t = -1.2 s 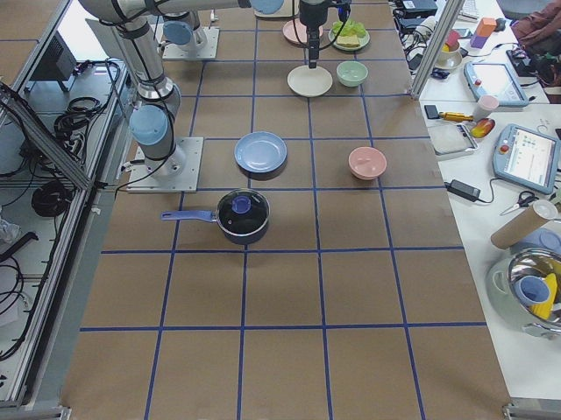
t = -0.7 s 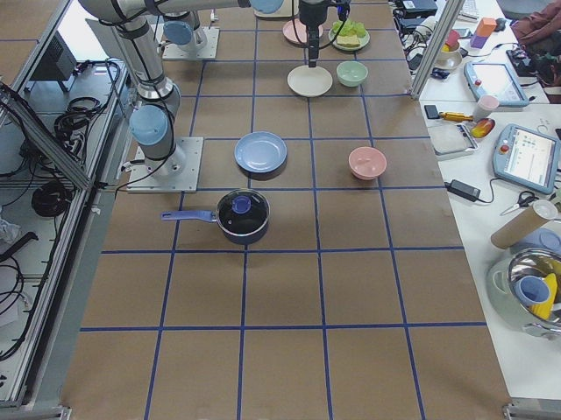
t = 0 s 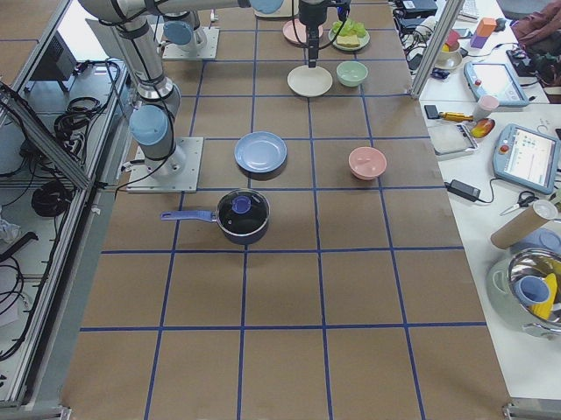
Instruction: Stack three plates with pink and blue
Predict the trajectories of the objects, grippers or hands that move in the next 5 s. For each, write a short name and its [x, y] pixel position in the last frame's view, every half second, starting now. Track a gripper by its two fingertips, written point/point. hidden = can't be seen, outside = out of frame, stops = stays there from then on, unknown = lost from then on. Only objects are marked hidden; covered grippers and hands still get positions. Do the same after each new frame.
blue plate: [260, 151] [260, 151] [260, 151] [260, 151] [260, 151] [260, 151] [260, 151] [261, 151] [266, 152] [273, 147] [280, 142]
pink plate: [302, 31] [302, 31] [302, 31] [302, 31] [303, 32] [303, 33] [304, 34] [305, 35] [314, 40] [313, 53] [311, 66]
robot's left gripper: outside outside outside outside/[306, 5] [302, 25]/[302, 36] [301, 37]/[301, 45] [301, 42]/[301, 43] [305, 41]/[305, 42] [313, 49]/[313, 49] [312, 72]/[312, 73] [308, 83]/[308, 84]
robot's right gripper: [311, 48]/[312, 66] [309, 53]/[311, 71] [299, 84]/[299, 103] [285, 128]/[282, 148] [268, 148]/[264, 167] [266, 155]/[261, 174] [267, 159]/[263, 177] [264, 167]/[263, 176] [264, 171]/[264, 172] [267, 166]/[267, 167] [278, 158]/[277, 159]

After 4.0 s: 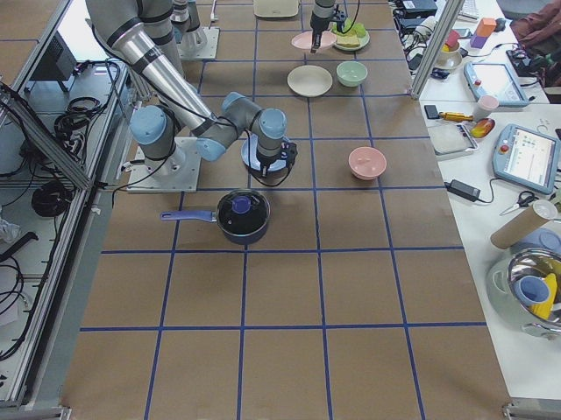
blue plate: [266, 152] [273, 147] [280, 142] [286, 138] [294, 117] [303, 97] [311, 76] stops
pink plate: [314, 40] [313, 53] [311, 66] [310, 78] stops
robot's left gripper: [313, 49]/[313, 49] [312, 72]/[312, 73] [308, 83]/[308, 84] [314, 64]/[312, 75] [319, 17]/[320, 30] outside outside stops
robot's right gripper: [264, 171]/[264, 172] [267, 166]/[267, 167] [278, 158]/[277, 159] [285, 155]/[285, 157] [295, 135]/[295, 136] [303, 105]/[303, 106] [305, 84]/[305, 85] [302, 83]/[301, 84] [305, 88]/[305, 89] [306, 88]/[306, 89] [314, 83]/[311, 94]

